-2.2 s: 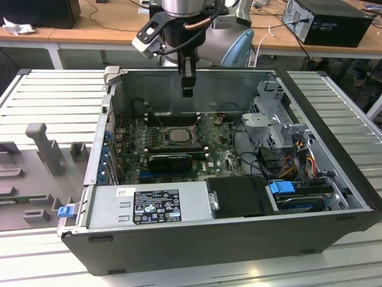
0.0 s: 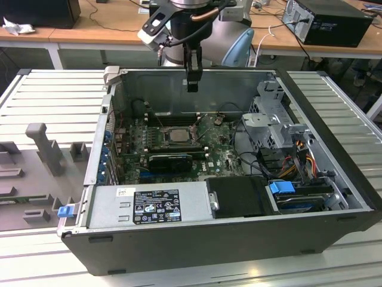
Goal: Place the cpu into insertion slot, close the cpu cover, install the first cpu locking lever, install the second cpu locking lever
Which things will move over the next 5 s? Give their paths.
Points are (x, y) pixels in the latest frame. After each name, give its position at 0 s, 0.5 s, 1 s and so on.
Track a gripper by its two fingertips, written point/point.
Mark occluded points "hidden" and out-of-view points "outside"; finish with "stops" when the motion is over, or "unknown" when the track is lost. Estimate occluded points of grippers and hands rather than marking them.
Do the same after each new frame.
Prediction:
gripper: (193, 92)/(193, 92) (196, 92)/(196, 91) (202, 92)/(202, 92) (206, 92)/(206, 92) (207, 93)/(207, 93) (206, 97)/(206, 97) (206, 101)/(206, 101) (208, 105)/(208, 104) (209, 108)/(209, 108) (211, 112)/(211, 111) (212, 115)/(212, 115)

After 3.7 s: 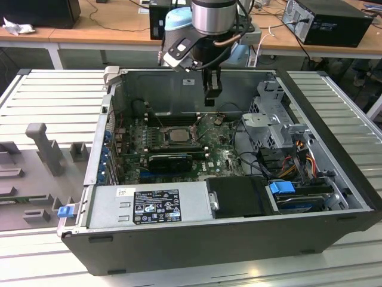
gripper: (209, 106)/(209, 106) (210, 109)/(210, 109) (212, 113)/(212, 113) (212, 116)/(212, 116) (212, 119)/(212, 119) (216, 120)/(216, 120) (214, 122)/(214, 122) (214, 122)/(214, 122) (212, 122)/(211, 122) stops

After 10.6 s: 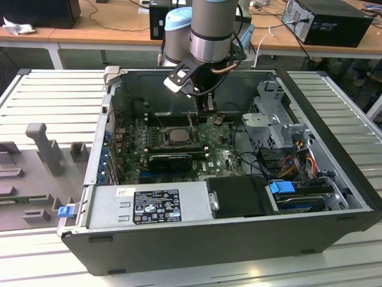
metal CPU socket cover: (192, 126) (181, 134) stops

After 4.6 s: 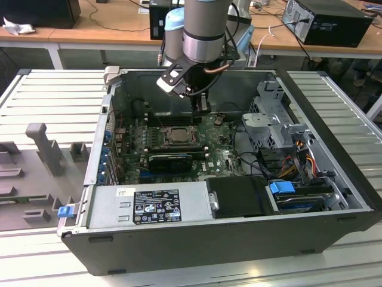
gripper: (196, 123)/(196, 122) (196, 123)/(196, 122) (195, 123)/(195, 122) (195, 123)/(195, 122) (194, 123)/(194, 122) (193, 123)/(193, 122) (193, 123)/(193, 122) (193, 123)/(193, 122) (192, 123)/(192, 123) (190, 123)/(190, 123) (188, 123)/(188, 123)

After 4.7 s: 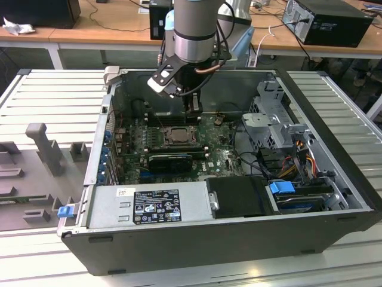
gripper: (190, 123)/(190, 123) (186, 123)/(186, 123) (183, 126)/(183, 125) (181, 126)/(181, 126) (180, 126)/(180, 126) (180, 126)/(180, 125) (180, 125)/(180, 125) (180, 125)/(180, 125) (180, 124)/(180, 124) (180, 123)/(180, 122) (180, 120)/(180, 120)

